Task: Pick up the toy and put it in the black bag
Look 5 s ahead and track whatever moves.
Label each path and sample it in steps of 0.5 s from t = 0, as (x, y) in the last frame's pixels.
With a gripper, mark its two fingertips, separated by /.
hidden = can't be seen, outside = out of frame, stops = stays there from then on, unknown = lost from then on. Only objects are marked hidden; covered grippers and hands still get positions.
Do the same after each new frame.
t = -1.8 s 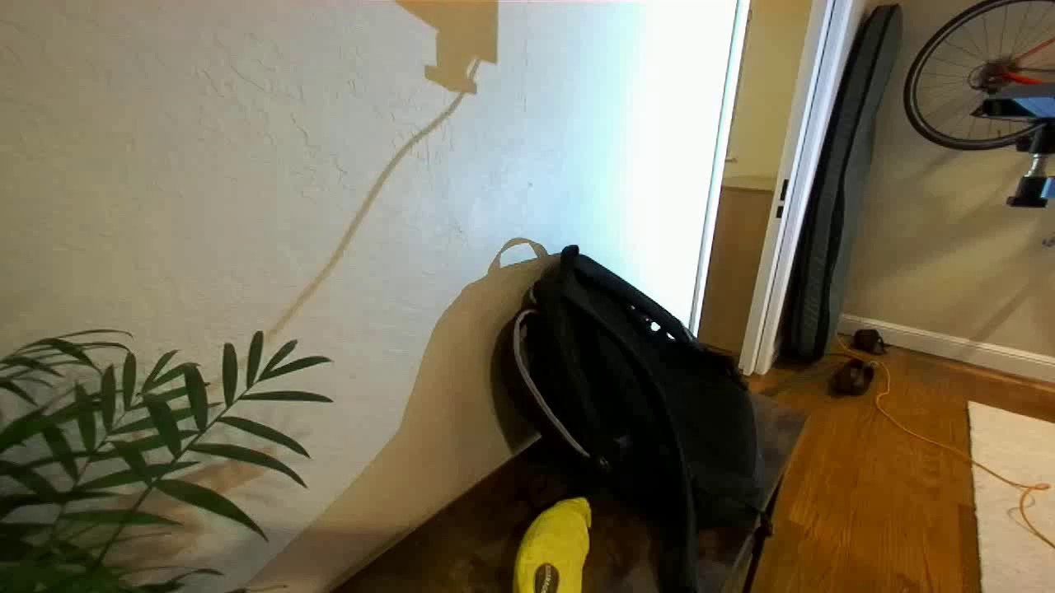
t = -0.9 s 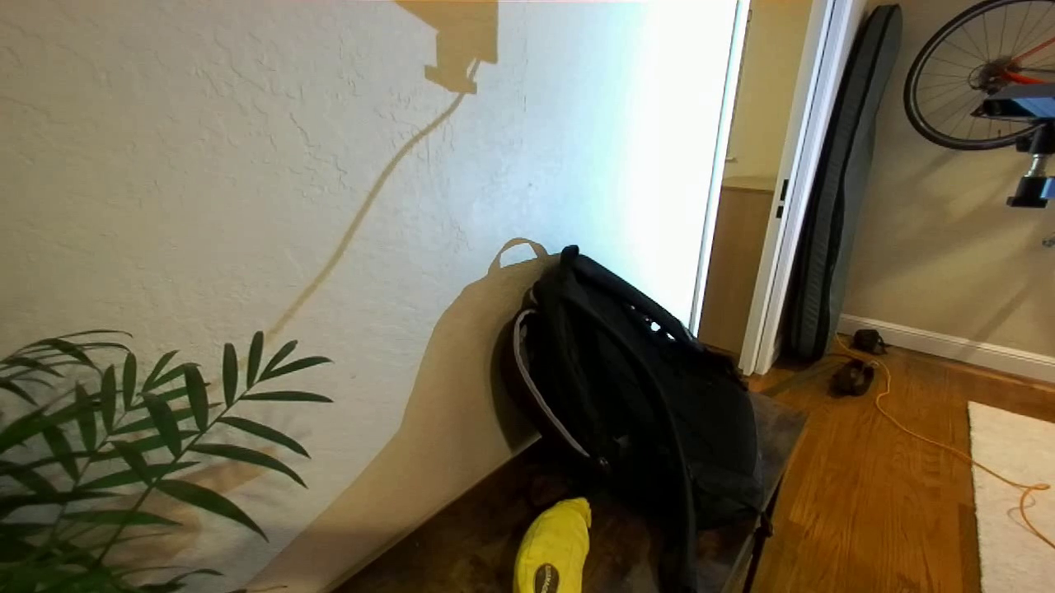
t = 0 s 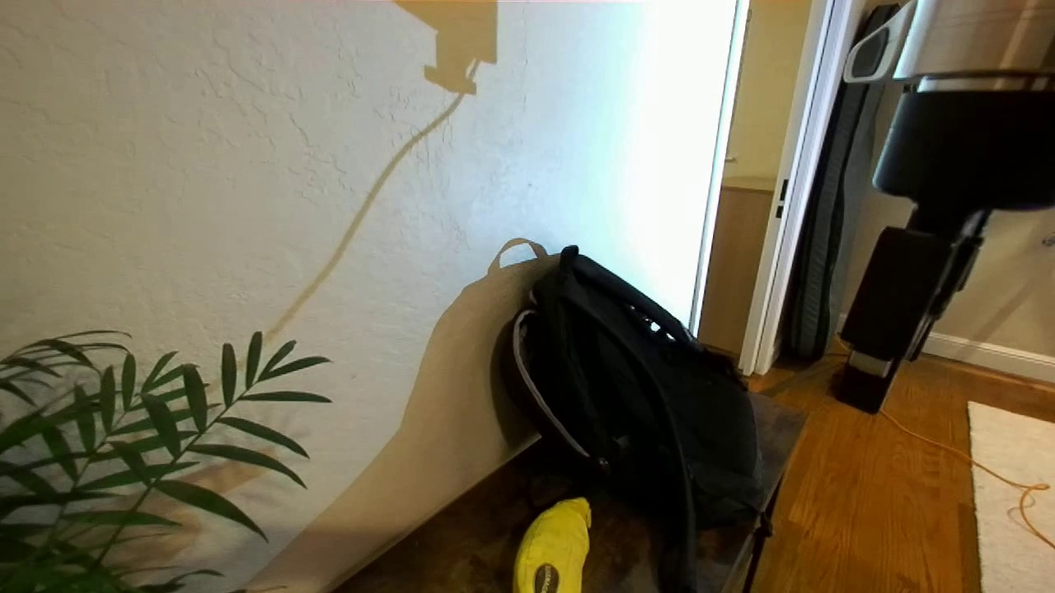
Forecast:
gripper: (890, 351)/(853, 396) (890, 347)/(852, 391) (839, 393)/(776, 427) (758, 437)/(684, 462) (707, 458)/(633, 483) (708, 459)/(633, 484) (671, 479)/(596, 489) (631, 511)/(557, 513) (598, 533)/(528, 532) (581, 545)/(512, 543) (585, 565)/(518, 565)

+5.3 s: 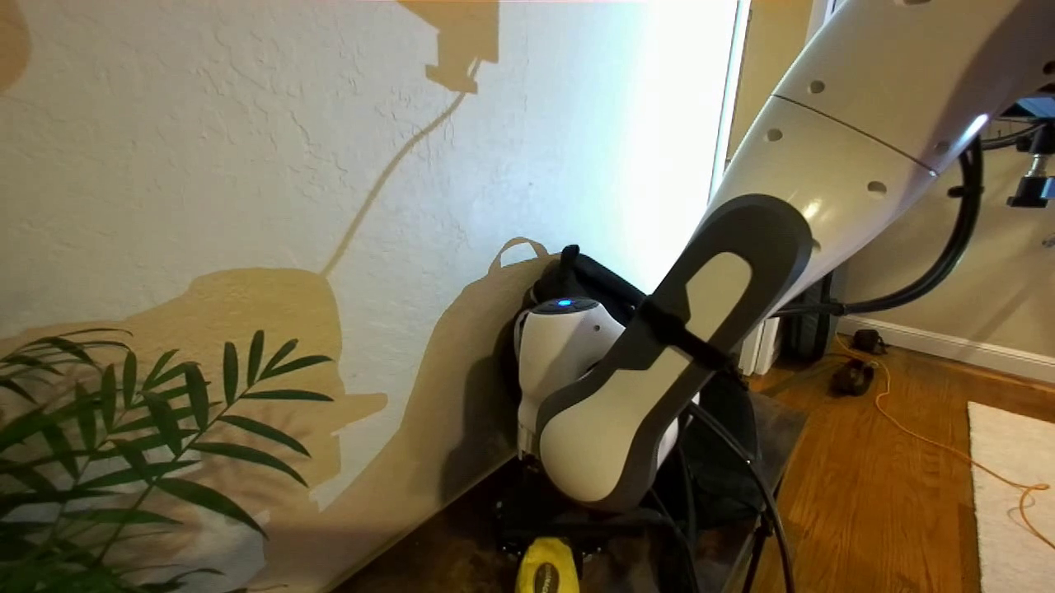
yellow banana toy: (549, 567) (526, 569) (514, 548) (505, 520) (496, 493) (514, 460) (536, 425) (559, 391) (539, 397) (547, 397) (572, 381)
gripper: (575, 571)/(523, 571) (541, 567)/(517, 567) (496, 578)/(477, 579) (487, 537)/(467, 539) (496, 465)/(477, 467) (514, 420)/(496, 423) (551, 392)/(535, 396) (560, 373)/(546, 378) (531, 383)/(517, 389) (537, 387)/(524, 396) (564, 367)/(554, 377)

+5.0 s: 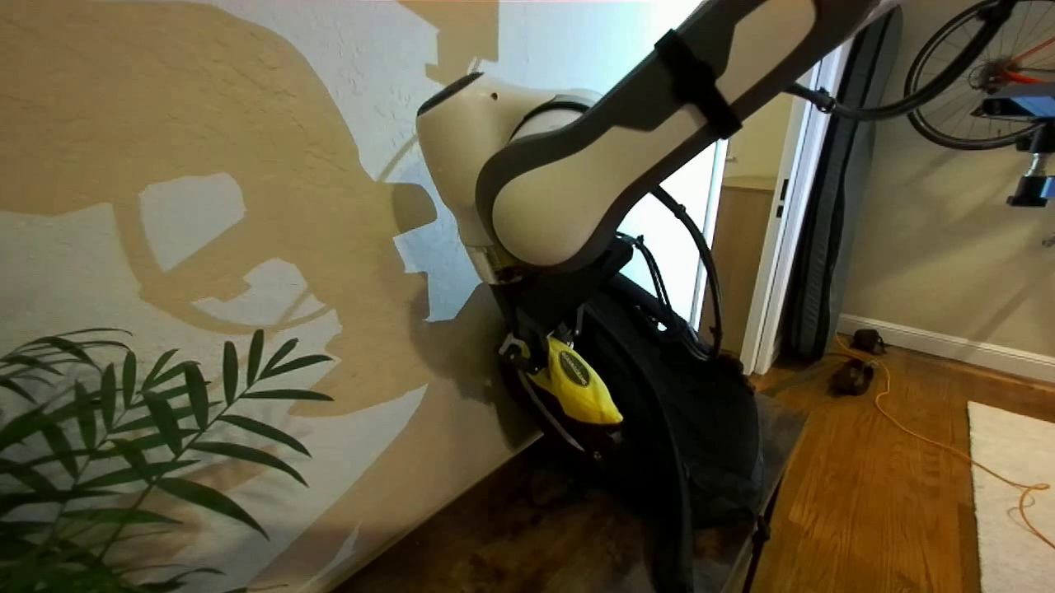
yellow banana toy: (572, 381) (566, 389) (556, 399) (561, 403) (565, 407) hidden hidden hidden hidden hidden hidden
black backpack: (635, 399) (635, 399) (637, 400) (639, 399) (641, 399) (645, 391) (656, 382) stops
gripper: (564, 367)/(554, 377) (559, 370)/(549, 380) (544, 370)/(535, 379) (543, 366)/(534, 376) (545, 362)/(536, 371) (549, 357)/(541, 366) (568, 341)/(560, 349) (580, 333)/(565, 350) (572, 319)/(540, 352) (563, 318)/(525, 353) (547, 345)/(497, 378)

